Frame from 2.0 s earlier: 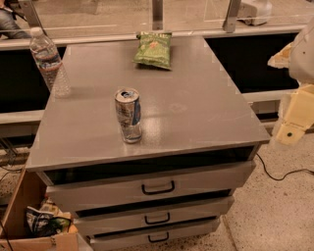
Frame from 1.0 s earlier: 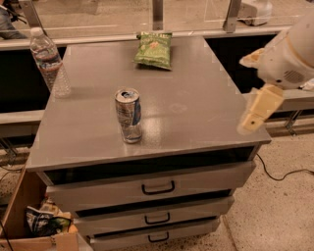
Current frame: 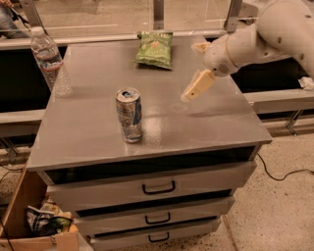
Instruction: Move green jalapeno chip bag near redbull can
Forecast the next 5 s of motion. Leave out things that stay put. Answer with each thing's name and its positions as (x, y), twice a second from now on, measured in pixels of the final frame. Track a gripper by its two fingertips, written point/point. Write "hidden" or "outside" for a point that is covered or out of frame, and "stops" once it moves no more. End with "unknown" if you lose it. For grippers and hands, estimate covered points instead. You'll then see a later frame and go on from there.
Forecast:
green jalapeno chip bag: (154, 50) (154, 50) (154, 50) (154, 50) (154, 50) (154, 49) (156, 46) stops
robot gripper with yellow fingers: (184, 99)/(193, 47) (175, 87)/(186, 37) (165, 85)/(180, 37) (151, 80)/(172, 37) (138, 73)/(166, 34) (142, 67)/(169, 37) (151, 57)/(167, 42) (156, 54)/(161, 50) (158, 56)/(161, 52) (154, 52)/(157, 45) (152, 48)/(156, 42)

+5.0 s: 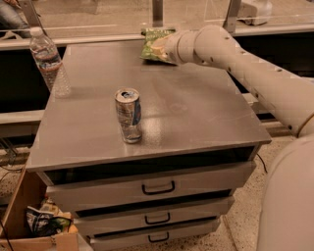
green jalapeno chip bag: (158, 46) (158, 46) (158, 46) (158, 46) (158, 46) (156, 45) (154, 42) (150, 43) (146, 44) (146, 43) (155, 41)
robot gripper with yellow fingers: (152, 48)/(156, 42) (153, 60)/(175, 37) (151, 66)/(181, 38) (149, 68)/(180, 41) (147, 70)/(179, 45) (150, 65)/(170, 49) (160, 57)/(164, 53) (157, 50)/(160, 46) (156, 40)/(159, 34) (156, 38)/(159, 32) (165, 35)/(169, 29)

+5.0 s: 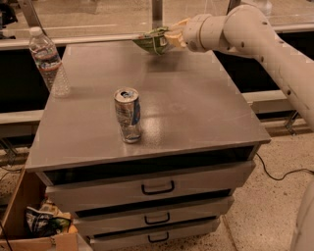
green jalapeno chip bag: (155, 41) (174, 38) (189, 39) (199, 57) (198, 71) (193, 82) (187, 90) (182, 95) (181, 100) (179, 103) (175, 109)
robot gripper with yellow fingers: (165, 35)/(169, 29) (185, 29)/(189, 23) (203, 28)/(207, 22) (215, 44)/(219, 38) (217, 62)/(220, 56) (213, 80)/(216, 73) (208, 92)/(210, 84) (204, 97)/(206, 89) (204, 101)/(206, 93) (202, 108)/(202, 95) (199, 123)/(193, 97)

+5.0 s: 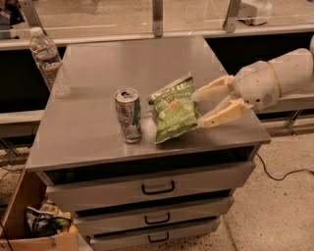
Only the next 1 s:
green jalapeno chip bag: (175, 109) (183, 113) (183, 113)
robot gripper with yellow fingers: (199, 123)/(193, 97) (215, 128)/(202, 70) (231, 107)/(222, 37)

